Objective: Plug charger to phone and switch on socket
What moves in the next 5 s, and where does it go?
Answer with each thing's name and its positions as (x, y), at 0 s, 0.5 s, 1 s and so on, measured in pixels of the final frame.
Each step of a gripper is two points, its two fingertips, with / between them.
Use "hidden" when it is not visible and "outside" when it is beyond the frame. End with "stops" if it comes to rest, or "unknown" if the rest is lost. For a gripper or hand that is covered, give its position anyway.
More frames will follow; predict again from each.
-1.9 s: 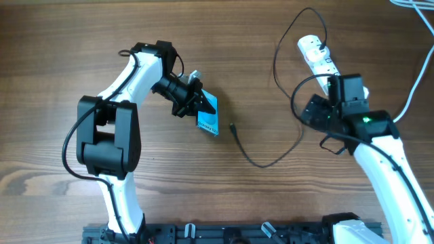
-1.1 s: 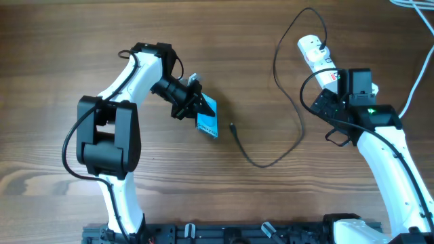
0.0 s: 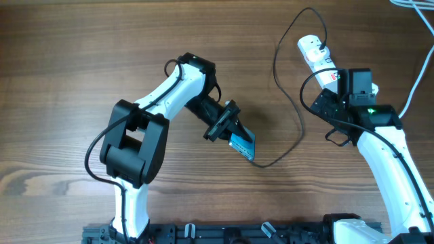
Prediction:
light blue smartphone: (242, 141) (248, 136) (249, 134) (251, 131) (251, 131) (251, 131) (251, 131) (251, 131) (251, 129) (251, 126) (251, 123)
robot's left gripper: (250, 144)/(251, 143) (257, 138)/(258, 137) (259, 136)/(260, 134) (260, 133)/(260, 133) (250, 132)/(250, 132) (238, 123)/(238, 123) (227, 117)/(256, 126) (234, 123)/(261, 136) (235, 124)/(260, 141) (239, 127)/(259, 141) (242, 127)/(258, 138)

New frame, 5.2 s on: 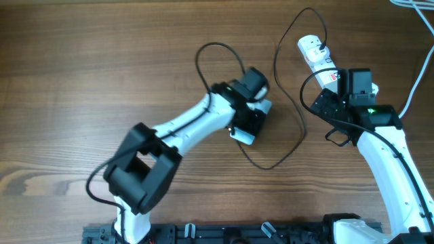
light blue smartphone: (251, 121) (247, 107) (243, 93) (249, 103) (256, 117) (259, 121) stops
robot's left gripper: (241, 120)/(259, 127) (239, 103)/(248, 97) (240, 101)/(246, 93) (244, 113)/(257, 109) (249, 121)/(264, 120) (253, 125)/(269, 126) (252, 124)/(270, 125) (243, 116)/(263, 120) (247, 109)/(269, 124) (244, 110)/(264, 125) (234, 117)/(264, 123)
robot's right gripper: (321, 104)/(351, 123) (321, 103)/(351, 121) (323, 73)/(346, 98) (274, 94)/(294, 107) (262, 104)/(273, 112) (264, 107)/(268, 111) (267, 110)/(267, 111) (272, 111)/(273, 112) (277, 115)/(278, 115) stops

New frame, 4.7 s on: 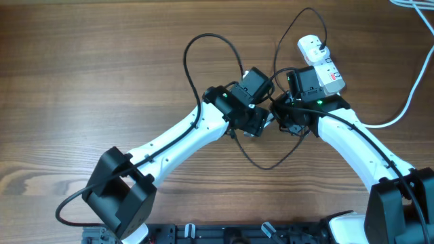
light blue smartphone: (259, 121) (261, 122) (259, 120) (257, 117) (258, 117) (261, 118) (257, 111) (258, 96) (259, 96) (259, 93) (260, 90)
robot's left gripper: (235, 112)/(260, 122) (230, 119)/(259, 120) (246, 128)/(267, 108) (246, 124)/(259, 108) (245, 126)/(259, 109) (225, 118)/(257, 125) (229, 108)/(259, 120) (229, 93)/(251, 105) (245, 101)/(260, 115) (256, 104)/(266, 116) (255, 98)/(260, 101)
robot's right gripper: (276, 113)/(276, 114) (276, 113)/(276, 114) (271, 111)/(272, 112) (269, 110)/(270, 111) (270, 110)/(270, 111) (272, 106)/(273, 107) (264, 101)/(265, 102) (264, 84)/(264, 84) (264, 83)/(264, 83) (264, 81)/(264, 81) (259, 79)/(258, 79)

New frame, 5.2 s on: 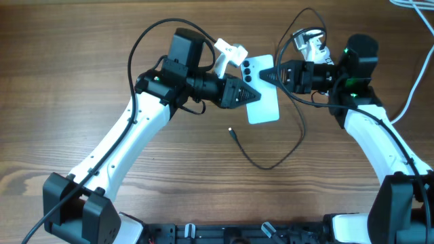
light blue smartphone: (260, 89) (267, 82) (265, 81) (262, 64) (262, 77) (260, 92) (257, 94) (263, 84) (264, 74) (265, 77) (264, 81)
robot's left gripper: (258, 95)/(260, 96) (267, 89)/(267, 89) (264, 88)/(270, 89) (271, 73)/(275, 74) (276, 83)/(276, 83) (263, 104)/(264, 104) (266, 94)/(271, 98) (270, 85)/(276, 88) (271, 86)/(273, 87) (270, 93)/(271, 93) (269, 92)/(271, 93)
robot's right gripper: (260, 76)/(260, 76) (260, 73)/(258, 73) (257, 74)/(257, 74) (252, 54)/(252, 54) (254, 51)/(254, 51) (261, 79)/(260, 78) (261, 83)/(261, 82) (269, 69)/(269, 69) (270, 58)/(270, 58) (271, 57)/(270, 58) (267, 67)/(267, 67)

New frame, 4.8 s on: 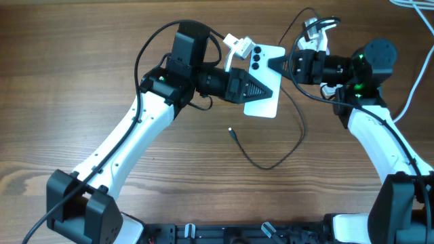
light blue smartphone: (264, 81) (263, 81) (262, 79) (263, 74) (263, 77) (255, 98) (247, 119) (243, 108) (242, 108) (245, 109) (247, 112)
robot's left gripper: (270, 93)/(271, 94) (268, 85)/(272, 87) (264, 72)/(270, 72) (268, 74)/(272, 74) (271, 76)/(271, 76) (255, 102)/(255, 102) (248, 120)/(249, 119) (248, 107)/(249, 106) (249, 108)/(249, 107) (248, 108)/(249, 107) (251, 114)/(252, 113)
robot's right gripper: (269, 65)/(267, 65) (266, 67)/(266, 67) (267, 58)/(267, 58) (267, 57)/(267, 57) (268, 56)/(268, 57) (269, 60)/(271, 65) (283, 96)/(296, 107) (310, 113)/(333, 130) (310, 108)/(337, 128) stops

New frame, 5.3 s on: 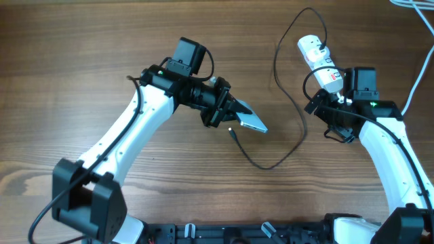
light blue smartphone: (248, 115) (248, 116) (249, 117) (247, 115) (244, 111) (241, 107) (240, 106) (240, 107) (241, 109) (243, 116) (245, 121)
robot's left gripper: (250, 115)/(250, 114) (249, 118)/(250, 117) (250, 119)/(251, 118) (247, 108)/(248, 107) (246, 106)/(246, 105) (246, 106)/(246, 105) (246, 106)/(246, 105) (246, 106)/(246, 105) (246, 106)/(246, 105) (246, 106)/(246, 105) (234, 115)/(235, 114)

